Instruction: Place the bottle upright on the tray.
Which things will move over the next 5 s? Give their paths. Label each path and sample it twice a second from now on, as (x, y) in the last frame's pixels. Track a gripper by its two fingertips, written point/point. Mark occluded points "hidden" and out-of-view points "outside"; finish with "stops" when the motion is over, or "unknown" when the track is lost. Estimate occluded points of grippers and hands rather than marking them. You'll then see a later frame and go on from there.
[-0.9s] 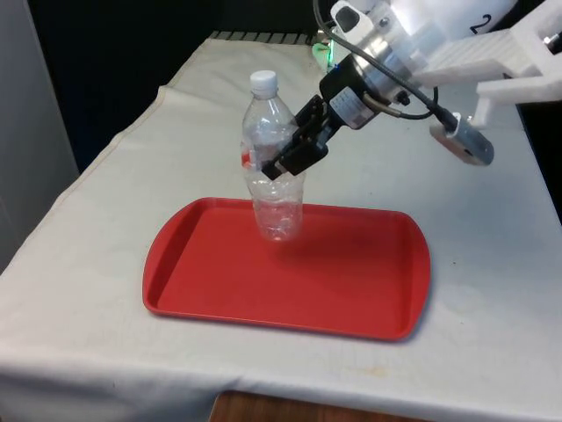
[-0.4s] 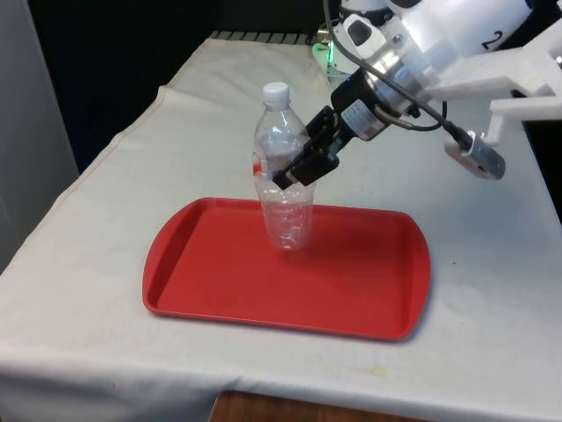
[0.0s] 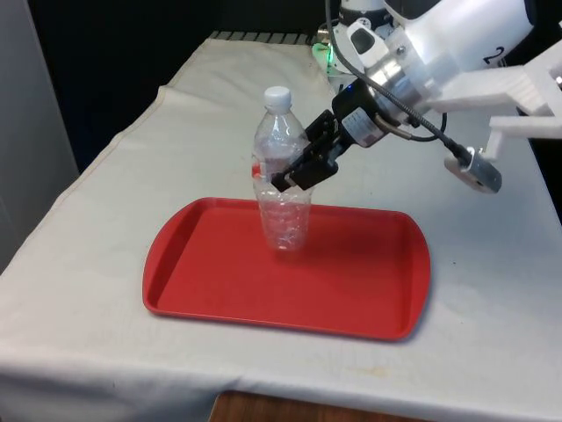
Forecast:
clear plastic bottle: (282, 175) (278, 182) (278, 183) (273, 188) (270, 190) stops
black robot gripper: (277, 184)/(284, 162) (272, 190)/(279, 167) (271, 191)/(278, 168) (268, 195)/(275, 173) (264, 197)/(271, 175) (263, 199)/(270, 176) (263, 202)/(270, 175) (264, 209)/(274, 164) (265, 208)/(275, 164) (278, 207)/(287, 166) (288, 207)/(297, 167)

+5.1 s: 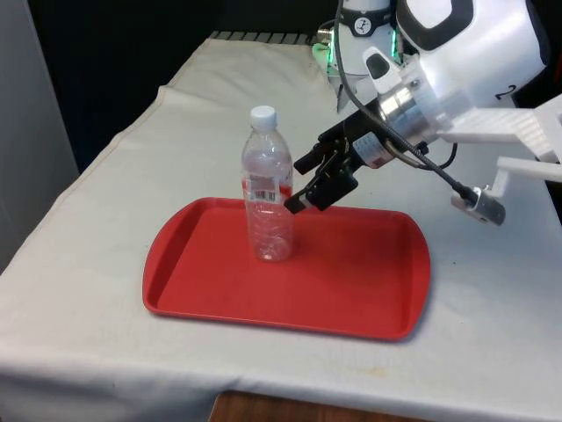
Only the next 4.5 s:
black robot gripper: (290, 207)/(299, 167) (297, 201)/(305, 163) (300, 191)/(309, 155) (302, 178)/(312, 143) (305, 167)/(315, 133) (308, 158)/(319, 124) (307, 150)/(319, 117) (303, 140)/(316, 107) (299, 127)/(312, 95) (296, 119)/(308, 90)

